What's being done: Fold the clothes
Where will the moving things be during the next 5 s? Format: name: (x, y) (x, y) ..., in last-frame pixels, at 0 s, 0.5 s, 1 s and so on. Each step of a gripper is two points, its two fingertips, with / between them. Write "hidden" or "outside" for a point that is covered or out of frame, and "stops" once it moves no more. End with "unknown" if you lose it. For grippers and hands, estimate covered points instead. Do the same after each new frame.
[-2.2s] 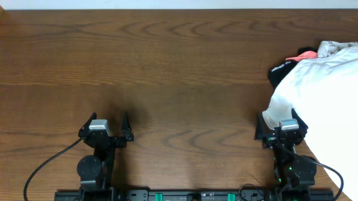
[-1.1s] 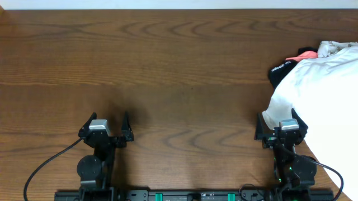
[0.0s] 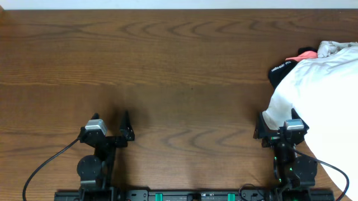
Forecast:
white t-shirt: (326, 106) (326, 106) (326, 106) (326, 106) (326, 106) (326, 106) (326, 106) (326, 106) (326, 105) (324, 101) (304, 103)
robot's left gripper: (99, 114)/(127, 114) (108, 104)/(134, 104) (115, 106)/(140, 100) (129, 87)/(152, 83) (129, 89)/(152, 85) stops
robot's right gripper: (259, 112)/(290, 110) (268, 112)/(301, 114) (269, 106)/(302, 109) (282, 106)/(315, 116) (275, 80)/(299, 86) (273, 83)/(291, 88) (278, 85)/(288, 88) (279, 86)/(289, 89) (283, 91)/(283, 91) (295, 62)/(295, 62) (213, 71)/(213, 71)

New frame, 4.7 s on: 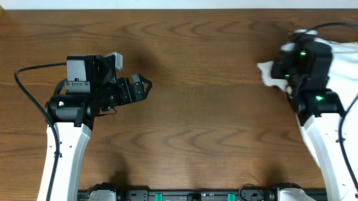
white t-shirt: (323, 98) (291, 106) (282, 107) (281, 107) (280, 107) (280, 107) (280, 107) (279, 107) (277, 107) (250, 100) (224, 98)
robot's left gripper: (127, 89)/(151, 85) (127, 89)/(151, 85) (145, 92)/(168, 91) (153, 87)/(176, 89) (169, 71)/(190, 79) (176, 64)/(195, 71) (184, 72)/(201, 81) (195, 85)/(200, 88) (189, 78)/(189, 78) (159, 66)/(160, 66) (134, 64)/(134, 63)
robot's right gripper: (273, 52)/(273, 52) (195, 83)/(195, 83) (188, 80)/(188, 80) (182, 83)/(205, 68) (237, 85)/(267, 85) (243, 96)/(273, 97) (243, 96)/(273, 98) (243, 97)/(273, 98) (247, 102)/(272, 103) (248, 113)/(274, 114) (237, 123)/(262, 123)

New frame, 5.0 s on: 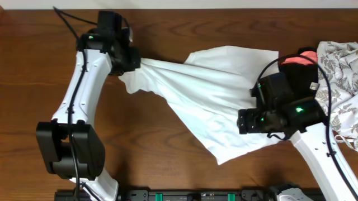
white t-shirt: (224, 98) (208, 94) (208, 94) (208, 94) (207, 91) stops
robot's left gripper: (134, 64)/(134, 63) (120, 62)/(121, 62) stops
robot's right gripper: (237, 123)/(262, 123) (212, 153)/(232, 145) (205, 161)/(223, 153) (207, 160)/(217, 156) (216, 140)/(218, 139) (239, 100)/(247, 100) (209, 115)/(218, 113) (201, 117)/(210, 117) (198, 110)/(208, 111) (199, 110)/(208, 111) (202, 112)/(210, 112)

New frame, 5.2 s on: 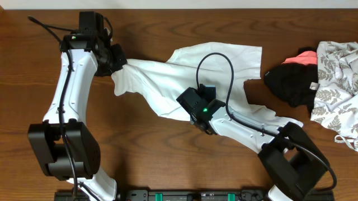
white t-shirt: (206, 89) (206, 89) (203, 86) (203, 85) (205, 86) (214, 92) (232, 103) (238, 107) stops
robot's left gripper: (120, 64)/(121, 64) (122, 64)/(122, 64) (114, 54)/(115, 54) (104, 54)/(105, 54) (83, 56)/(84, 56) (72, 59)/(73, 59) (85, 51)/(86, 51) (128, 80)/(129, 80) (166, 114)/(176, 112) (177, 137)/(189, 135) (176, 137)/(189, 134)
robot's right gripper: (203, 112)/(209, 112) (216, 116)/(216, 116) (263, 77)/(263, 77) (308, 67)/(308, 67) (330, 54)/(330, 54) (350, 48)/(350, 48) (311, 43)/(311, 43) (305, 43)/(305, 43) (303, 45)/(303, 45) (303, 47)/(303, 47) (303, 49)/(303, 49)

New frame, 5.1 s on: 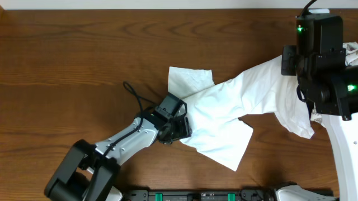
white t-shirt: (238, 107) (239, 107) (234, 104) (227, 98) (218, 89) (202, 83) (198, 51) (195, 38) (192, 89) (194, 93) (194, 93)
robot's left gripper: (179, 134)/(192, 131) (195, 139)/(195, 139) (182, 124)/(183, 124) (142, 88)/(142, 88) (123, 76)/(124, 76) (134, 34)/(135, 33) outside (124, 61)/(125, 60) (121, 100)/(128, 97) (119, 106)/(131, 102) (119, 114)/(134, 111)
robot's right gripper: (303, 49)/(303, 49) (303, 50)/(303, 50) (303, 51)/(303, 51) (312, 50)/(312, 50) (322, 54)/(322, 54) (281, 22)/(281, 22) outside (296, 51)/(296, 51) (280, 103)/(282, 103) (272, 124)/(275, 124) (266, 120)/(266, 120)

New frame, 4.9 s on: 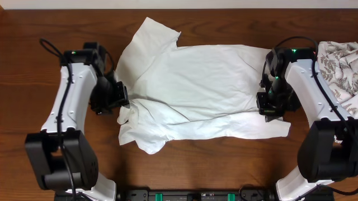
robot's left gripper: (115, 111)/(130, 107) (128, 114)/(144, 115) (132, 114)/(141, 115) (137, 118)/(139, 118) (133, 107)/(133, 107) (128, 105)/(129, 105) (127, 105)/(128, 105) (121, 115)/(134, 114) (127, 125)/(140, 123) (130, 118)/(143, 115) (129, 115)/(142, 112)
robot's right gripper: (266, 120)/(266, 120) (264, 118)/(264, 118) (264, 117)/(264, 117) (264, 117)/(264, 117) (266, 113)/(266, 113) (303, 104)/(307, 106) (295, 114)/(299, 116) (289, 120)/(293, 123) stops

